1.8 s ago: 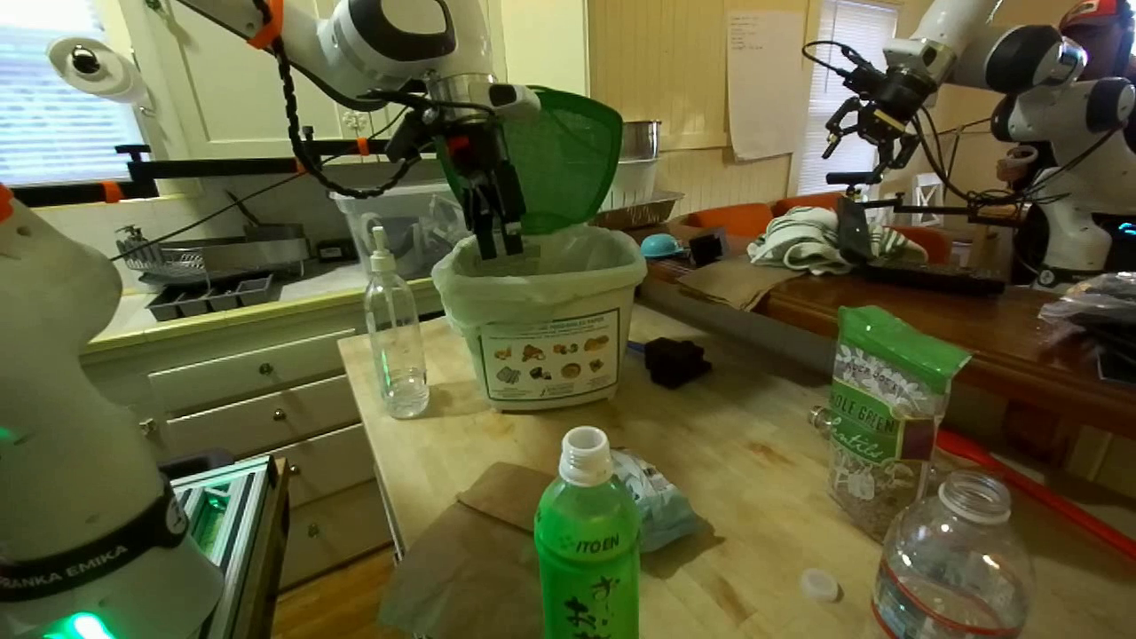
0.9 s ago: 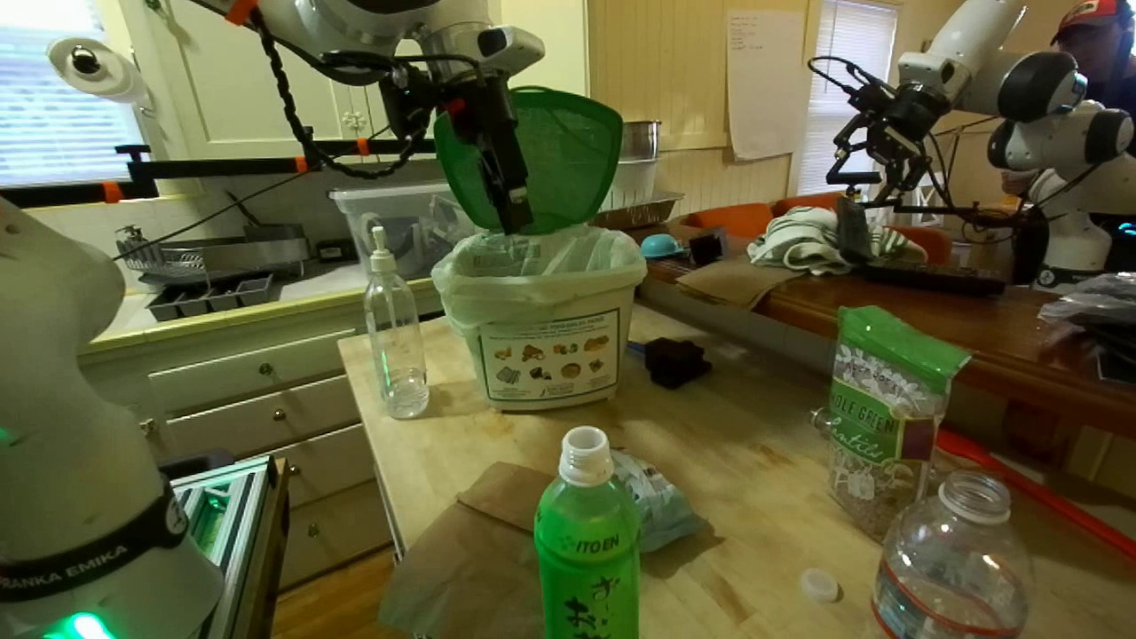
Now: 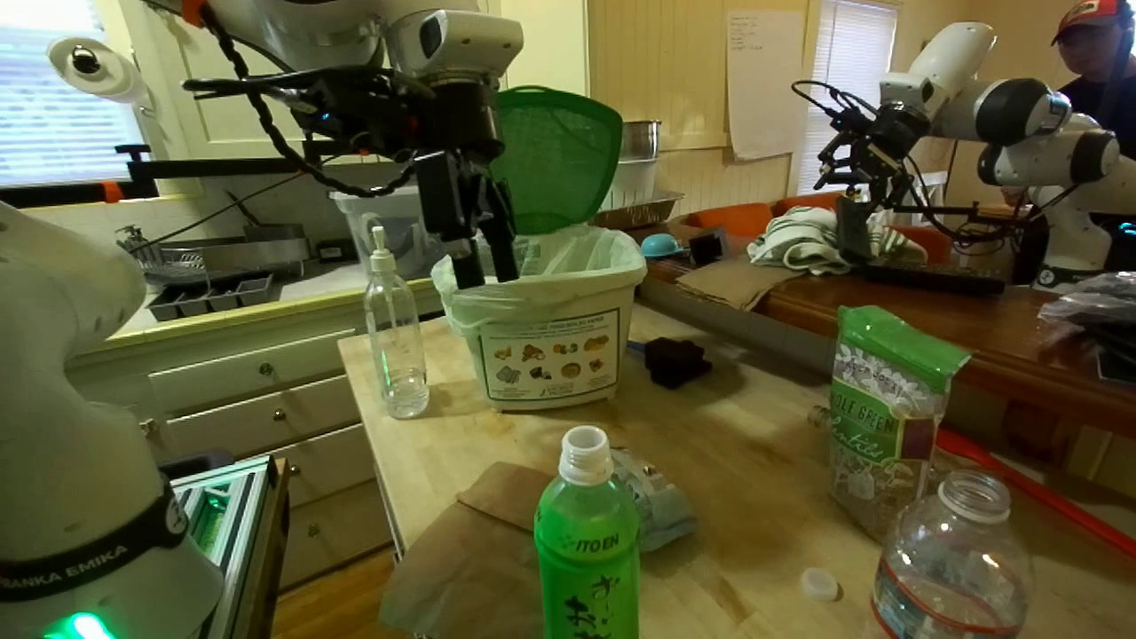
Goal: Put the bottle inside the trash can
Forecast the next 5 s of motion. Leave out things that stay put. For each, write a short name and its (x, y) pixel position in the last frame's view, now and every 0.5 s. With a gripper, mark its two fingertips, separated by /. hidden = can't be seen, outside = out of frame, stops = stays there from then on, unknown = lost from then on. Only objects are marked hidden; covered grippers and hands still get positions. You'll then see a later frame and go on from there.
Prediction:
dark remote control: (852, 231) (852, 231) (849, 232) (848, 233) (848, 233) (848, 233) (851, 223) (884, 167) (904, 156) (915, 159) (908, 188)
gripper: (477, 286)/(509, 281) (472, 288)/(507, 283) (467, 300)/(526, 289) (476, 341)/(555, 314) (483, 389)/(578, 348) (503, 443)/(609, 384) (521, 492)/(634, 414) (527, 563)/(644, 469) (517, 620)/(646, 516) (526, 626)/(652, 531) (539, 612)/(657, 531)

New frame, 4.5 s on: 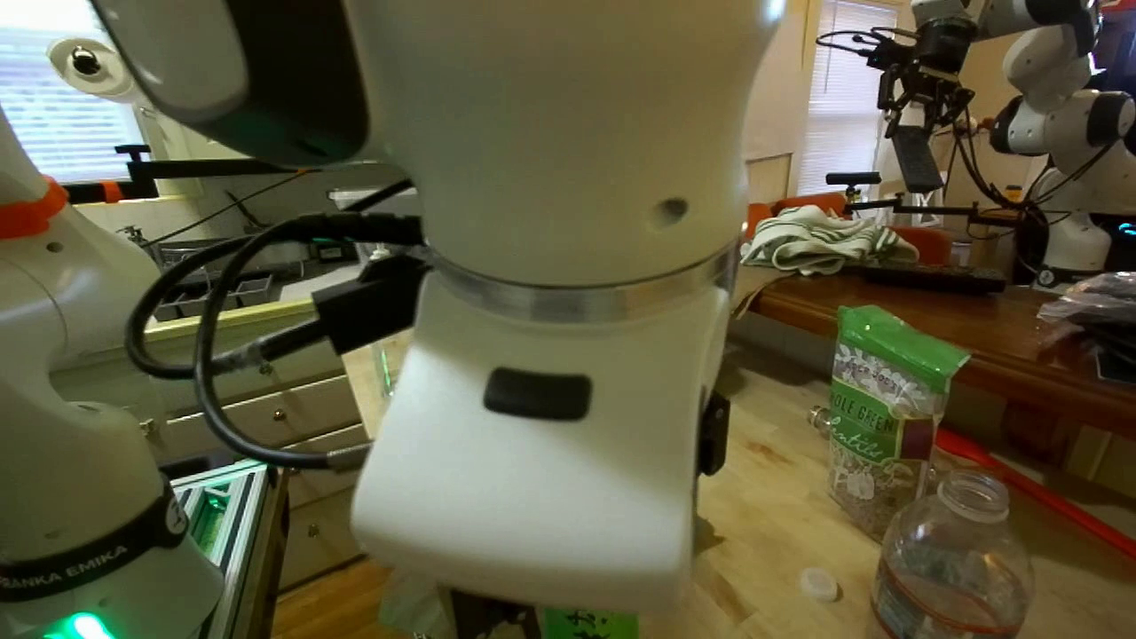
green tea bottle: (588, 552) hidden hidden hidden (609, 533) (612, 483) (616, 396) (620, 304) (613, 237) (595, 193) (573, 185)
dark remote control: (916, 160) (908, 190) (908, 197) (912, 203) (922, 215) (904, 229) (863, 233) hidden hidden hidden hidden
gripper: (528, 627)/(653, 532) (539, 611)/(656, 530) (543, 598)/(655, 523) (569, 582)/(642, 532) (580, 567)/(642, 523) (586, 510)/(642, 468) (593, 417)/(637, 378) (612, 320)/(639, 286) (616, 249)/(626, 222) (605, 197)/(605, 175) (585, 177)/(578, 157)

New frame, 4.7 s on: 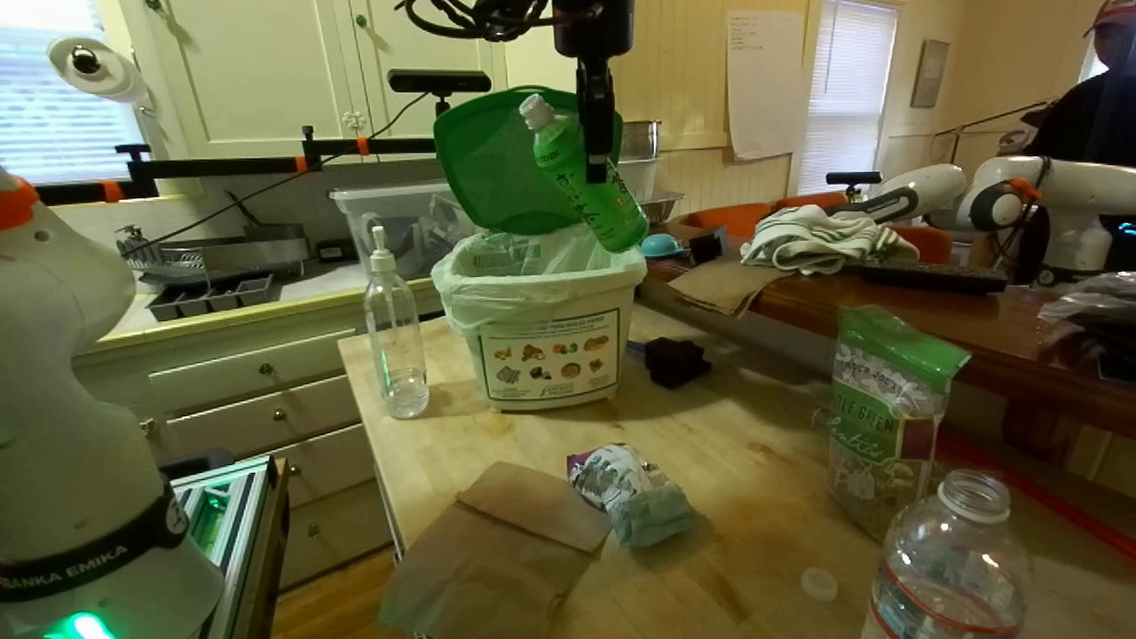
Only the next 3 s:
green tea bottle: (586, 178) (562, 192) (538, 207) (522, 217) hidden hidden hidden
gripper: (597, 183)/(593, 163) (568, 181)/(560, 161) (543, 210)/(534, 189) (536, 234)/(527, 210) (537, 237)/(524, 202) (536, 232)/(524, 196) (540, 219)/(534, 185)

